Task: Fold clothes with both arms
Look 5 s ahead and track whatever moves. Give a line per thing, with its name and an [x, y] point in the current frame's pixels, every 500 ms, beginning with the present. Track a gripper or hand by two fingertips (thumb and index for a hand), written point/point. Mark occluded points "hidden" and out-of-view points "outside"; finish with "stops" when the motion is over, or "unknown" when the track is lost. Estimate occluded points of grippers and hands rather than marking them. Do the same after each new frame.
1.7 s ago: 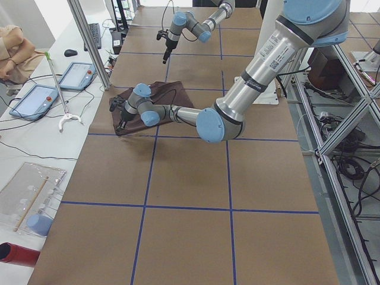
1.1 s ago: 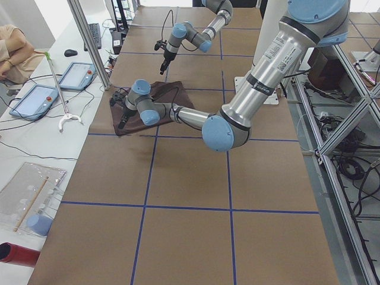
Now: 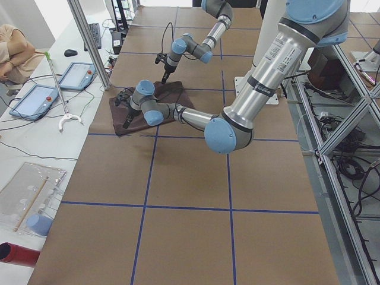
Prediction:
dark brown shirt: [151, 107] [151, 107] [151, 106] [151, 106] [161, 101] [171, 95] [182, 89] stops
hand on the left: [5, 76]/[7, 80] [6, 76]/[7, 80] [6, 76]/[7, 81] [6, 77]/[7, 81] [6, 76]/[7, 81] [7, 76]/[8, 80] [7, 76]/[8, 80] [12, 74]/[11, 78] [17, 71]/[15, 75] [22, 37]/[27, 35] [24, 36]/[29, 34]
robot's left gripper: [125, 127]/[131, 116] [125, 127]/[131, 116] [125, 127]/[131, 115] [127, 125]/[133, 114] [131, 124]/[136, 112] [132, 123]/[138, 112] stops
robot's right gripper: [163, 84]/[165, 79] [164, 84]/[166, 81] [164, 83]/[164, 83] [165, 82]/[165, 82] [186, 77]/[186, 77] [200, 70]/[200, 70] [201, 70]/[201, 69] [202, 74]/[202, 68] [201, 77]/[201, 75] stops

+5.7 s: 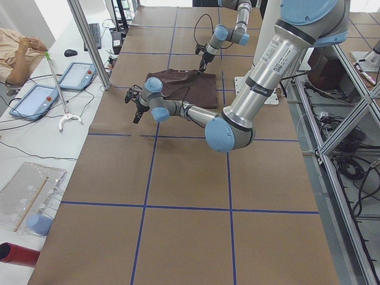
hand on the left: [27, 41]/[31, 40] [25, 42]/[30, 41] [23, 44]/[28, 43] [20, 40]/[24, 38] [18, 38]/[22, 35] [17, 38]/[19, 35] [15, 37]/[16, 34] [14, 36]/[14, 33] [15, 36]/[16, 33] [16, 36]/[18, 33] [17, 36]/[20, 33]
hand on the right: [26, 42]/[22, 40] [26, 39]/[22, 37] [26, 36]/[23, 34] [23, 36]/[20, 35] [20, 36]/[17, 35] [20, 36]/[16, 35] [20, 38]/[16, 36] [20, 39]/[17, 37] [19, 37]/[16, 35] [19, 35]/[16, 32] [18, 34]/[15, 32]
robot's left gripper: [135, 122]/[140, 111] [136, 121]/[141, 110] [140, 119]/[144, 108] [162, 109]/[164, 96] [198, 102]/[196, 89] [212, 102]/[210, 97] [215, 103]/[212, 98] [219, 102]/[217, 98] [219, 101]/[218, 99] stops
robot's right gripper: [198, 74]/[198, 74] [198, 72]/[198, 72] [199, 72]/[199, 68] [203, 64]/[203, 61] [200, 60]/[201, 58] [199, 60]/[200, 57] [199, 59]/[200, 57] [199, 59]/[200, 57] [199, 60]/[200, 57] [199, 60]/[201, 58] [205, 67]/[209, 63]

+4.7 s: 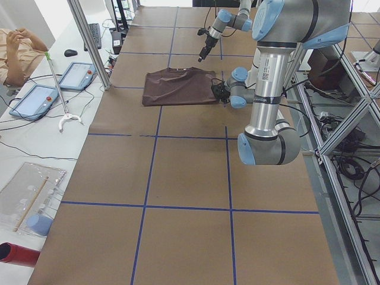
dark brown shirt: [180, 87] [180, 87] [180, 87] [180, 87] [180, 87] [180, 87] [184, 86] [189, 85] [193, 86] stops
robot's left gripper: [219, 99]/[218, 99] [219, 99]/[219, 98] [219, 98]/[219, 98] [219, 98]/[219, 98] [219, 98]/[219, 97] [219, 97]/[219, 97] [219, 95]/[219, 95] [224, 78]/[224, 78] [229, 73]/[229, 72] [218, 77]/[218, 77] [203, 81]/[203, 81]
robot's right gripper: [199, 62]/[203, 59] [208, 70]/[212, 66] [211, 75]/[214, 70] [211, 76]/[214, 71] [211, 76]/[213, 73] [211, 75]/[211, 75] [210, 74]/[211, 74] [215, 61]/[216, 61] [223, 54]/[223, 54] [214, 59]/[214, 59] [196, 64]/[196, 64]

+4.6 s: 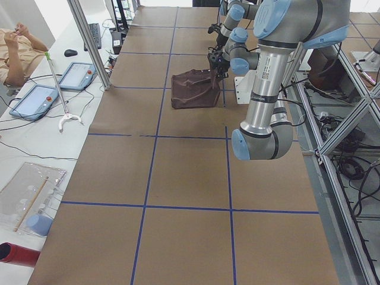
dark brown shirt: [196, 88] [193, 89] [191, 90] [188, 90] [185, 90] stops
hand on the left: [14, 36]/[15, 33] [13, 35]/[15, 32] [13, 35]/[14, 32] [12, 35]/[13, 32] [10, 34]/[10, 31] [8, 34]/[6, 31] [4, 35]/[2, 32] [3, 35]/[2, 32] [4, 36]/[3, 32] [8, 36]/[8, 32] [11, 36]/[12, 33]
hand on the right: [17, 30]/[16, 27] [17, 30]/[15, 27] [17, 31]/[15, 28] [16, 31]/[14, 28] [14, 31]/[11, 27] stops
robot's left gripper: [216, 77]/[216, 77] [201, 82]/[201, 82] [188, 92]/[188, 91] [176, 97]/[176, 96] [170, 99]/[170, 99] [168, 104]/[167, 101] [169, 104]/[169, 94] [170, 104]/[170, 92] [170, 104]/[170, 92] [170, 104]/[170, 93] [176, 104]/[176, 93]
robot's right gripper: [212, 59]/[212, 59] [195, 65]/[195, 64] [185, 73]/[185, 73] [182, 76]/[182, 76] [181, 74]/[181, 74] [179, 73]/[179, 72] [176, 74]/[179, 67] [182, 80]/[185, 72] [178, 80]/[180, 71] [167, 71]/[169, 62] [163, 66]/[166, 58]

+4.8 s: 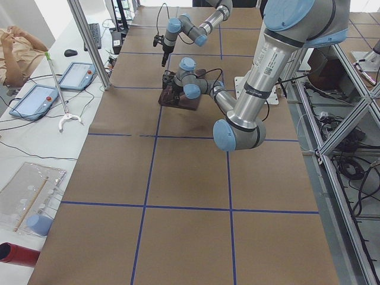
dark brown shirt: [182, 90] [182, 90] [182, 90] [182, 90] [182, 91] [180, 92] [178, 94] stops
hand on the left: [10, 36]/[12, 33] [11, 36]/[13, 33] [13, 36]/[15, 34] [14, 36]/[16, 34] [14, 37]/[16, 35] [14, 37]/[16, 35] [14, 38]/[16, 35] [14, 38]/[16, 36] [13, 38]/[15, 36] [15, 38]/[17, 36] [16, 38]/[19, 37]
hand on the right: [11, 31]/[8, 28] [12, 31]/[9, 28] [13, 31]/[11, 28] [14, 31]/[11, 28] [14, 32]/[11, 29] [14, 33]/[11, 30] [14, 33]/[12, 30] [14, 33]/[11, 31] [13, 32]/[10, 30] [15, 33]/[12, 32] [18, 35]/[15, 33]
robot's left gripper: [173, 105]/[173, 93] [177, 104]/[177, 93] [168, 106]/[168, 96] [157, 108]/[157, 98] [159, 105]/[159, 95] [163, 104]/[162, 99] [158, 106]/[158, 106] [157, 110]/[157, 108] [157, 115]/[160, 105] [156, 137]/[164, 125] [164, 183]/[173, 166]
robot's right gripper: [163, 66]/[166, 58] [163, 65]/[166, 57] [163, 65]/[166, 58] [164, 66]/[166, 58] [164, 66]/[166, 58] [164, 66]/[166, 58] [164, 66]/[167, 58] [164, 65]/[167, 58] [167, 55]/[169, 48] [176, 27]/[175, 20] [195, 9]/[193, 3]

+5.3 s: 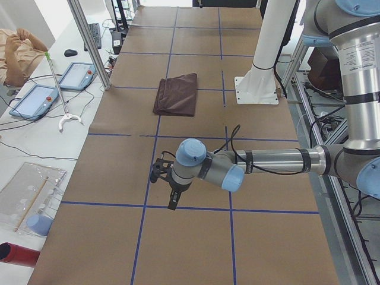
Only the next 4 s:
hand on the left: [17, 39]/[20, 37] [15, 40]/[18, 38] [12, 41]/[15, 39] stops
hand on the right: [19, 36]/[17, 34] [19, 38]/[19, 37] [19, 39]/[20, 41] [19, 40]/[22, 44] stops
robot's left gripper: [171, 205]/[178, 185] [192, 220]/[194, 198] [188, 209]/[191, 188] [181, 206]/[185, 185] stops

